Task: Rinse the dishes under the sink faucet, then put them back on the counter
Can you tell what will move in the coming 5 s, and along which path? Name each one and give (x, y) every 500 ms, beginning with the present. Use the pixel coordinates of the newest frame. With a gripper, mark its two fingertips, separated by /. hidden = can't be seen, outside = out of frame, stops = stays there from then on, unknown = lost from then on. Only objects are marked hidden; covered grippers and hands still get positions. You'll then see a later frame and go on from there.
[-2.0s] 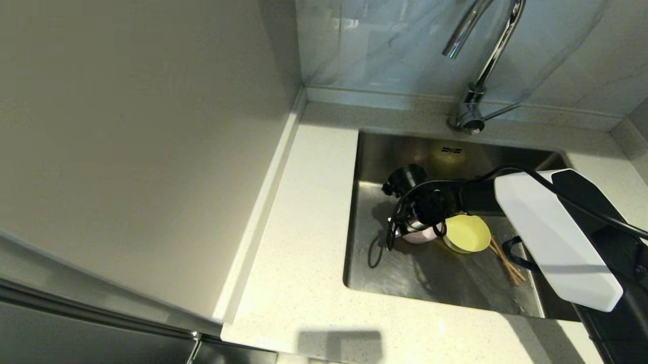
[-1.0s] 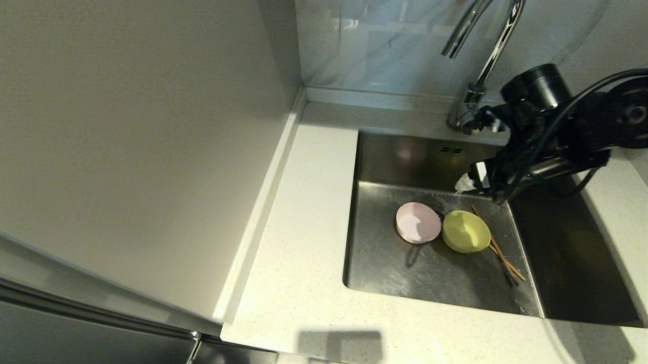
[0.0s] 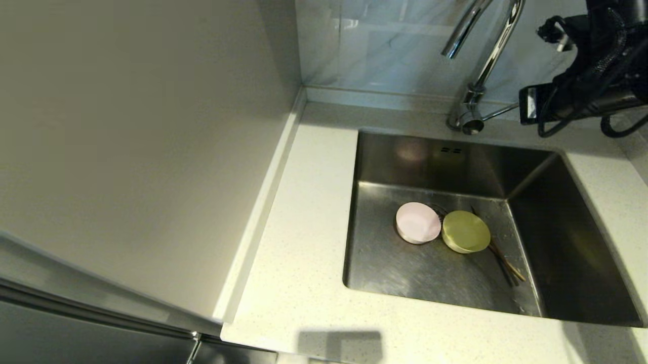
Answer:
robot's right gripper: (528, 116)/(529, 116) (515, 96)/(517, 96) (518, 95)/(520, 95) (509, 104)/(510, 103) (503, 112)/(505, 112) (503, 123)/(504, 122) (509, 103)/(510, 103) (505, 91)/(506, 91) (503, 96)/(505, 96) (501, 104)/(502, 104) (501, 111)/(502, 111)

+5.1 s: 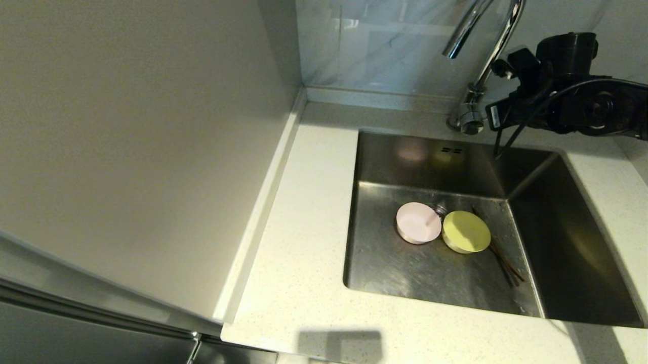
robot's right gripper: (501, 114)/(502, 113) (502, 123)/(503, 122) (508, 113)/(509, 112) (542, 74)/(543, 74) (639, 72)/(641, 72) outside outside outside outside outside outside

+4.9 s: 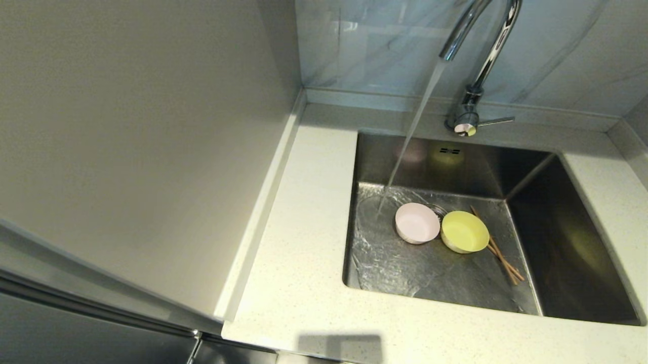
robot's right gripper: outside outside outside outside outside outside outside outside (600, 189)/(602, 189) (551, 166)/(552, 165) (519, 148)/(521, 148)

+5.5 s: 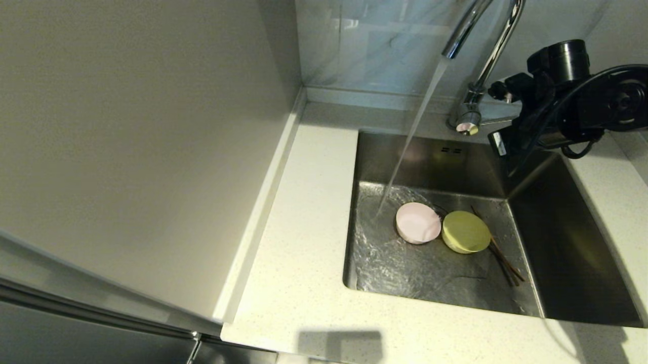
robot's right gripper: (504, 146)/(505, 145) (497, 139)/(498, 139) (495, 127)/(497, 126) (494, 117)/(496, 117) (496, 117)/(497, 117) (520, 137)/(521, 137) (547, 191)/(548, 191) (528, 203)/(529, 203) (502, 205)/(528, 199) (485, 222)/(520, 213) (472, 225)/(507, 216)

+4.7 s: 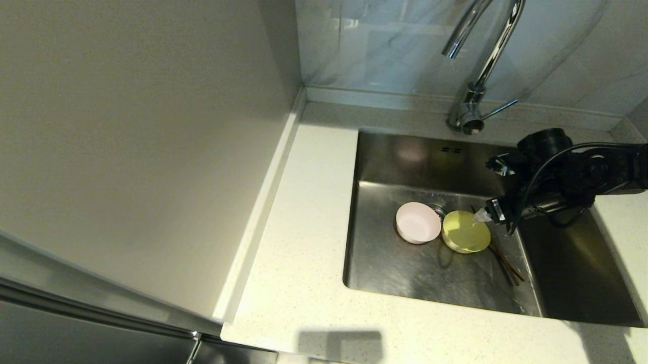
yellow bowl: (466, 233) (466, 233) (466, 233) (466, 233) (466, 233) (469, 228) (473, 222) (477, 216) (485, 209) (509, 194) (544, 156)
robot's right gripper: (478, 221)/(513, 212) (469, 226)/(505, 217) (464, 227)/(499, 218) (464, 231)/(498, 223) (468, 231)/(493, 225) (480, 226)/(481, 225) (487, 221)/(488, 221) (498, 211)/(499, 211) (508, 207)/(509, 206) (534, 193)/(535, 192) (573, 162)/(574, 162)

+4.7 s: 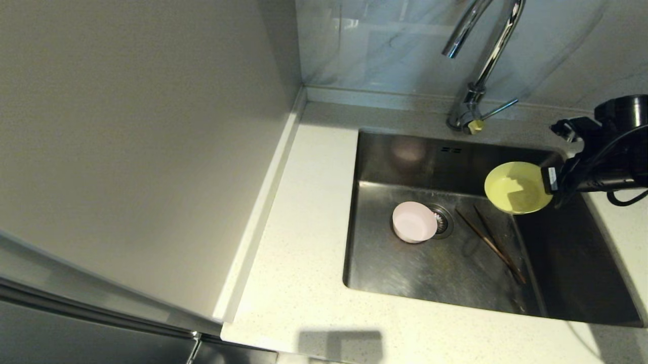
yellow bowl: (518, 188) (557, 140) (597, 76) (631, 19) (647, 4) (647, 19) (647, 57) (647, 102) (646, 145) (639, 168) (627, 178)
robot's right gripper: (546, 185)/(547, 185) (587, 145)/(588, 145) (640, 62)/(642, 62) outside outside outside outside outside outside outside outside

